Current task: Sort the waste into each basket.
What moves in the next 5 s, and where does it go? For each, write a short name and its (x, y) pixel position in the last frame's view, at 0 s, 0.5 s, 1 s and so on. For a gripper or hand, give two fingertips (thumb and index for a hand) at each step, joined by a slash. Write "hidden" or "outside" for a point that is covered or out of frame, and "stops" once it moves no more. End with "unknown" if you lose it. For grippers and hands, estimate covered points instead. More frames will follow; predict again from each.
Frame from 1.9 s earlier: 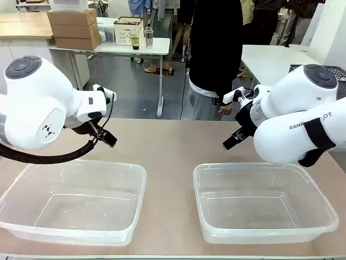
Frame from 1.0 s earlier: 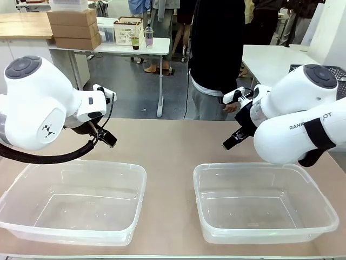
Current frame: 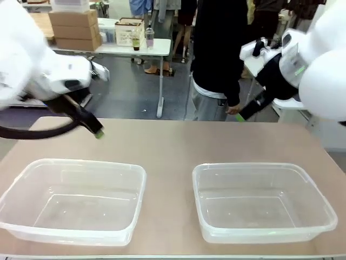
dark gray perforated basket: (321, 83) (321, 83) (321, 83) (306, 101) (292, 119) (280, 133) stops
hand on the left: (227, 112)/(231, 114) (225, 109)/(230, 112) (196, 108)/(192, 113) (189, 112)/(185, 116) (182, 115)/(178, 119) (182, 115)/(178, 119) (213, 101)/(209, 107) (238, 89)/(234, 97) outside (268, 100)/(270, 106) (264, 102)/(267, 109)
hand on the right: outside outside outside outside outside (279, 104)/(284, 111) outside outside (271, 105)/(282, 113) (270, 102)/(273, 113) (270, 106)/(276, 112)
robot's left gripper: (101, 138)/(83, 125) (103, 137)/(88, 124) (64, 116)/(73, 122) (38, 94)/(53, 114) (44, 100)/(57, 117) (43, 109)/(53, 123) outside outside outside outside outside
robot's right gripper: (258, 106)/(239, 119) (242, 114)/(226, 125) (242, 105)/(238, 87) (282, 95)/(281, 65) (272, 96)/(271, 67) (265, 100)/(262, 73) (178, 166)/(155, 156) (178, 165)/(155, 156) (183, 187)/(152, 182) (185, 187)/(153, 181) (168, 180)/(136, 173)

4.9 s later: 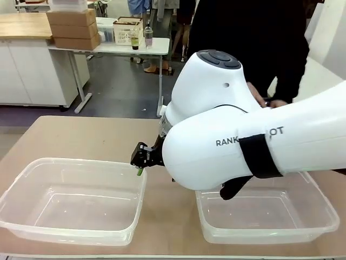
clear plastic bin: (73, 199) (73, 199) (73, 199) (73, 199) (73, 199) (73, 199) (73, 199) (73, 200) (79, 195) (84, 190) (91, 186)
crushed red soda can: hidden hidden (287, 103) (275, 111) hidden hidden hidden hidden hidden hidden (259, 127)
hand on the left: (264, 101)/(267, 108) (267, 103)/(268, 112) (277, 106)/(273, 114) (269, 106)/(263, 114) (268, 113)/(263, 119) (267, 112)/(258, 118) (259, 100)/(254, 107) (267, 96)/(259, 107) (267, 99)/(260, 110) (267, 101)/(261, 113) (269, 111)/(262, 119)
hand on the right: (270, 105)/(275, 113) (273, 110)/(280, 111) (280, 103)/(288, 104) (273, 103)/(282, 108) (265, 103)/(271, 111) (266, 107)/(271, 114) outside outside outside outside (260, 105)/(264, 116)
robot's left gripper: outside outside outside (31, 158)/(3, 159) (39, 185)/(12, 184) (29, 192)/(22, 191) (27, 180)/(26, 180) (31, 182)/(29, 182) (31, 181)/(29, 181) (36, 171)/(34, 172) (40, 175)/(38, 175)
robot's right gripper: (172, 180)/(140, 172) (164, 197)/(131, 194) (163, 196)/(130, 193) (163, 197)/(130, 193) (163, 197)/(131, 194) (158, 202)/(138, 201) (150, 197)/(136, 195) (143, 197)/(141, 197) (150, 184)/(148, 184) (166, 161)/(163, 161) (169, 165)/(166, 165)

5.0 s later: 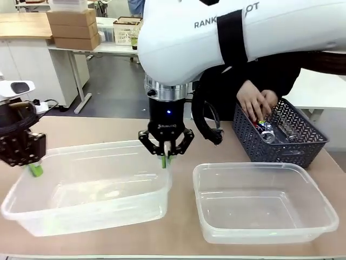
clear plastic bin: (91, 186) (141, 170) (181, 156) stops
dented red soda can: (253, 117) (257, 123) (261, 128) (262, 130) hidden hidden (211, 99) (170, 130) (157, 143) (150, 143) (144, 144)
crushed red soda can: (259, 127) (262, 130) (265, 132) (266, 134) hidden hidden hidden hidden (231, 80) (201, 102) (175, 158)
hand on the left: (269, 111)/(262, 119) (257, 107)/(252, 115) (247, 102)/(245, 112) (248, 99)/(246, 109) (247, 91)/(245, 104) (242, 83)/(239, 97) (218, 94)/(208, 100) (197, 109)/(185, 115) (228, 70)/(233, 89) (207, 79)/(209, 93) (195, 100)/(189, 109)
hand on the right: (260, 105)/(264, 116) (267, 115)/(272, 121) (272, 124)/(279, 126) (271, 133)/(281, 135) (278, 109)/(286, 112) (287, 83)/(291, 88) outside outside outside outside outside
robot's left gripper: (40, 175)/(38, 175) (96, 158)/(94, 159) (124, 142)/(122, 143) stops
robot's right gripper: (169, 165)/(166, 165) (218, 149)/(216, 149) (242, 144)/(240, 144) stops

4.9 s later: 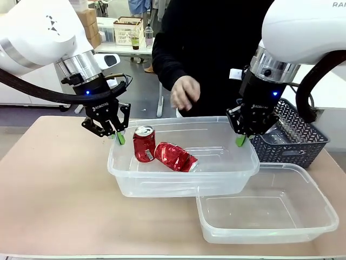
clear plastic bin: (183, 156) (183, 156) (183, 156) (183, 156) (182, 152) (181, 146) (175, 121) stops
dented red soda can: (144, 144) (142, 144) (140, 144) (137, 145) (137, 141) (137, 135) (139, 110) (138, 111) (139, 110) (139, 111) (144, 112)
crushed red soda can: (176, 158) (172, 159) (168, 160) (164, 161) (162, 157) (160, 152) (158, 127) stops
crushed black Pepsi can: hidden hidden hidden (194, 161) (188, 160) (182, 158) (176, 131) stops
hand on the left: (196, 100)/(189, 109) (192, 102)/(186, 110) (189, 104)/(183, 111) (185, 107)/(181, 113) (158, 100)/(162, 112) (130, 89)/(141, 110) (131, 90)/(144, 112) stops
hand on the right: outside outside outside (284, 89)/(285, 95) (258, 86)/(256, 100) (225, 83)/(219, 107) (212, 91)/(202, 114) stops
robot's left gripper: (123, 143)/(121, 144) (123, 143)/(121, 144) (123, 143)/(121, 144) (123, 143)/(121, 144) (123, 143)/(121, 144) (124, 133)/(122, 134) (130, 109)/(128, 110) (127, 109)/(126, 109) (128, 109)/(126, 109) (137, 101)/(115, 107) (137, 98)/(119, 103)
robot's right gripper: (242, 144)/(240, 144) (242, 144)/(240, 144) (242, 144)/(240, 144) (242, 144)/(240, 144) (242, 144)/(240, 144) (238, 138)/(236, 137) (226, 116)/(224, 116) (225, 114)/(223, 114) (226, 113)/(224, 113) (238, 105)/(214, 105) (239, 99)/(219, 98)

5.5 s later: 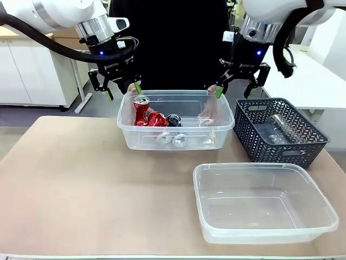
clear plastic bin: (176, 120) (175, 121) (176, 119) (169, 114) (158, 106) (97, 118) (48, 128) stops
dented red soda can: (141, 111) (139, 112) (140, 111) (136, 106) (128, 100) (87, 107) (54, 112) hidden (55, 111) stops
crushed red soda can: (159, 126) (159, 127) (160, 125) (155, 119) (146, 112) (96, 117) (56, 122) stops
crushed black Pepsi can: (177, 129) (176, 131) (177, 130) (171, 124) (161, 115) (97, 123) (46, 132) (47, 136) stops
hand on the left: (131, 90)/(145, 111) (131, 91)/(146, 112) (133, 90)/(147, 111) (128, 86)/(142, 106) (118, 79)/(132, 99) outside outside outside outside (256, 90)/(254, 99) (271, 115)/(271, 124)
hand on the right: (211, 89)/(201, 114) (211, 91)/(200, 115) (211, 90)/(200, 114) (206, 86)/(195, 110) (197, 81)/(189, 106) outside outside (205, 113)/(207, 119) (209, 118)/(214, 122) (242, 119)/(261, 127) (261, 115)/(289, 126)
robot's left gripper: (139, 93)/(114, 100) (139, 94)/(114, 101) (126, 76)/(99, 86) (100, 90)/(70, 98) (133, 106)/(101, 115) (209, 202)/(167, 203) (200, 186)/(160, 189) (211, 205)/(174, 208) (199, 207)/(185, 209) (196, 208)/(192, 208) (198, 206)/(196, 206)
robot's right gripper: (246, 98)/(219, 96) (246, 98)/(219, 97) (273, 91)/(244, 88) outside/(313, 104) outside/(313, 123) outside/(324, 164) outside/(324, 166) outside/(315, 190) (332, 210)/(322, 209) (314, 199)/(313, 199) (313, 198)/(310, 198)

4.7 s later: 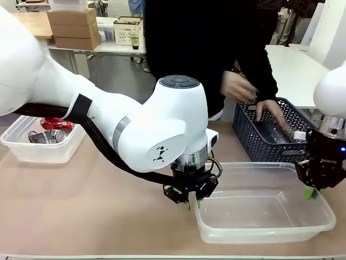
clear plastic bin: (260, 203) (261, 201) (250, 185) (202, 167) (168, 152) stops
clear plastic cup: (277, 136) (277, 136) (261, 125) (266, 129) (271, 133) (268, 128) (241, 100) (169, 96) (162, 133) (159, 148) (148, 154)
clear plastic bottle: (287, 129) (285, 129) (275, 129) (279, 130) (281, 132) (275, 130) (268, 129) (265, 129) (239, 87) (181, 81) (174, 125)
clear bottle with blue cap: (292, 138) (292, 138) (287, 140) (287, 136) (288, 133) (273, 123) (259, 119) stops
hand on the left: (256, 90)/(254, 99) (280, 132)/(282, 140) (257, 108)/(254, 118) (261, 112)/(257, 121) (271, 119)/(268, 129) (263, 115)/(258, 124) (236, 87)/(231, 100) (169, 90)/(158, 106) (205, 68)/(200, 80) (170, 62)/(156, 69) (159, 108)/(143, 113)
hand on the right: (258, 120)/(283, 129) (264, 111)/(292, 123) (263, 117)/(282, 130) (274, 125)/(293, 134) (283, 125)/(300, 131) (272, 113)/(287, 125) (261, 103)/(270, 113) (257, 117)/(275, 132) outside (258, 115)/(266, 126) (261, 120)/(267, 127)
robot's left gripper: (196, 207)/(193, 207) (197, 205)/(196, 205) (178, 181)/(177, 181) (116, 150)/(114, 150) (108, 153)/(106, 154) stops
robot's right gripper: (316, 200)/(309, 199) (314, 197)/(312, 196) (314, 190)/(311, 190) (248, 158)/(246, 157) (229, 147)/(226, 147) stops

